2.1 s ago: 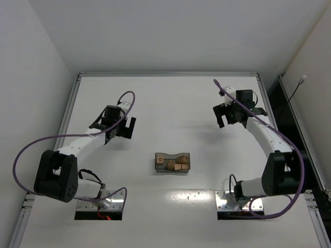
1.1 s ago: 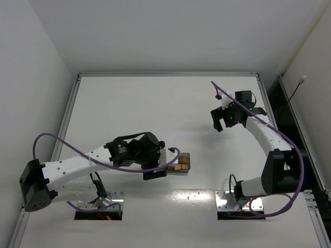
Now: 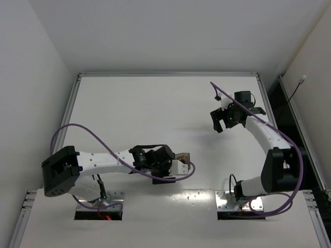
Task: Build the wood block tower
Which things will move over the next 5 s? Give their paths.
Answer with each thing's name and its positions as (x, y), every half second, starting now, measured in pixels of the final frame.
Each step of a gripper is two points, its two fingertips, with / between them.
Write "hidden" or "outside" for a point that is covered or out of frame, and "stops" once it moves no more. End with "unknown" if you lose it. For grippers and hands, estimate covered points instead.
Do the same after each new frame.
smoky transparent plastic bin: (173, 163) (173, 163) (175, 157) (181, 130) (182, 138) (178, 131) (181, 134) (152, 88) (103, 90) (93, 89) (95, 93)
long wooden block: (182, 160) (182, 160) (183, 153) (185, 123) (187, 133) (176, 122) (169, 118) stops
long striped wooden block: hidden hidden hidden (181, 131) (177, 145) (170, 138) (163, 141) stops
wooden cube with letter O: hidden hidden hidden hidden hidden hidden (170, 177) (171, 184) stops
wooden letter cube: hidden hidden hidden (191, 126) (192, 133) (182, 123) (177, 123) stops
plain wooden cube: hidden hidden hidden (186, 131) (184, 139) (177, 131) hidden (169, 132) stops
robot's left gripper: (165, 167)/(165, 180) (167, 174)/(167, 179) (169, 169)/(169, 169) (181, 139)/(181, 139) (182, 141)/(182, 141) (180, 134)/(180, 134) (183, 139)/(183, 139) (157, 97)/(157, 97) (107, 98)/(107, 98) (99, 94)/(99, 94) (100, 98)/(105, 98)
robot's right gripper: (214, 128)/(227, 121) (214, 129)/(227, 121) (214, 129)/(227, 122) (216, 123)/(229, 116) (223, 124)/(236, 118) (222, 124)/(235, 118) (222, 124)/(235, 119) (221, 124)/(233, 118) (217, 123)/(229, 117) stops

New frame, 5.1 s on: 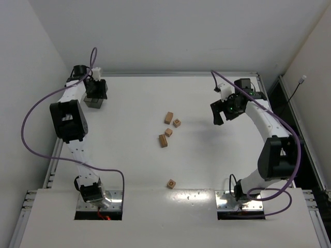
long wooden block: (169, 118) (169, 118) (169, 118) (169, 118) (168, 121) (170, 126) (179, 127) (184, 127) (186, 127) (187, 124) (187, 124)
plain wooden cube: (169, 132) (169, 132) (169, 132) (169, 132) (168, 133) (169, 136) (170, 141) stops
robot's left gripper: (102, 97)/(107, 97) (151, 87)/(156, 92) (163, 117)/(168, 120) (165, 120)/(173, 123) (170, 118)/(172, 119) (166, 129)/(168, 130) (178, 127)/(178, 128) (183, 127)/(183, 128) (185, 127)/(185, 128) (187, 122)/(187, 124) (187, 124)/(187, 126)
robot's right gripper: (214, 123)/(226, 117) (213, 123)/(225, 116) (219, 123)/(232, 116) (220, 123)/(233, 117) (220, 123)/(233, 117) (206, 122)/(214, 115) (195, 123)/(195, 113) (189, 131)/(188, 121) stops

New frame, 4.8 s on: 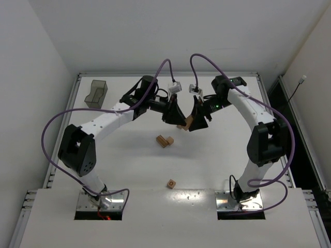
long wooden block: (188, 122) (187, 126) (188, 122) (189, 113) (185, 113) (184, 118) (178, 131) (176, 135) (177, 133) (178, 130) (178, 127)
wooden letter cube: (180, 125) hidden hidden (180, 125) (180, 125) (179, 126) (174, 137) (169, 148) (167, 153) stops
plain wooden cube: (170, 141) (170, 141) (170, 141) (170, 141) (170, 141) (170, 141) (169, 142) (164, 148) (161, 151) stops
robot's left gripper: (187, 123)/(187, 125) (186, 126)/(186, 128) (186, 126)/(186, 128) (161, 107)/(166, 110) (133, 100)/(140, 101) (132, 101)/(139, 101) (132, 104)/(139, 104) (132, 105)/(139, 105) (131, 106)/(138, 107) stops
robot's right gripper: (189, 129)/(188, 123) (189, 126)/(188, 123) (189, 126)/(188, 123) (190, 114)/(191, 111) (184, 114)/(186, 111) (184, 118)/(186, 115) (177, 135)/(178, 132) (175, 147)/(175, 144) (176, 132)/(177, 128) (179, 127)/(179, 124) (178, 126)/(178, 122)

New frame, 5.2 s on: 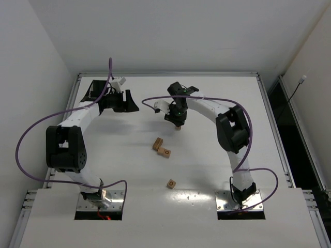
long wooden block: (178, 126) (177, 127) (177, 130) (177, 131) (177, 132) stops
robot's left gripper: (131, 109)/(139, 109) (132, 110)/(139, 110) (132, 110)/(139, 109) (132, 110)/(139, 109) (132, 109)/(139, 109) (132, 110)/(139, 109) (132, 110)/(139, 109) (130, 109)/(139, 109) (127, 124)/(138, 123) (146, 131)/(157, 136) (149, 142)/(160, 147)
robot's right gripper: (178, 125)/(178, 122) (177, 127)/(177, 123) (177, 130)/(177, 127) (176, 131)/(176, 128) (176, 133)/(176, 130) (175, 136)/(175, 133) (175, 137)/(175, 131) (174, 135)/(175, 126) (188, 113)/(194, 99) (212, 117)/(222, 106) (220, 119)/(232, 110)

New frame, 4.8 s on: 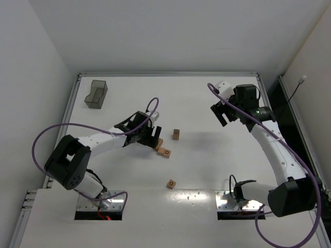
long striped wooden block: (158, 144) (158, 144) (158, 144) (164, 143) (171, 141) (177, 138) (181, 133) (181, 132) (181, 126) (182, 118) (178, 121)
robot's left gripper: (146, 140)/(158, 144) (154, 140)/(164, 144) (156, 143)/(159, 144) (164, 138)/(166, 141) (170, 144)/(171, 147) (178, 133)/(179, 136) (182, 133)/(183, 136) (181, 134)/(182, 137) (161, 117)/(173, 128) (118, 113)/(135, 114) (110, 114)/(126, 112)
robot's right gripper: (218, 117)/(230, 107) (220, 120)/(232, 111) (217, 122)/(229, 113) (201, 118)/(204, 107) (192, 125)/(191, 114) (187, 134)/(183, 122) (185, 134)/(181, 123) (182, 133)/(180, 130) (182, 125)/(181, 121) (180, 118)/(181, 115) (177, 121)/(177, 118)

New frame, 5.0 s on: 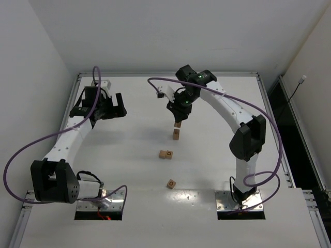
long striped wooden block: (178, 121) (178, 126) (176, 127) stops
robot's right gripper: (177, 121)/(177, 117) (176, 127)/(177, 124) (174, 127)/(175, 124) stops

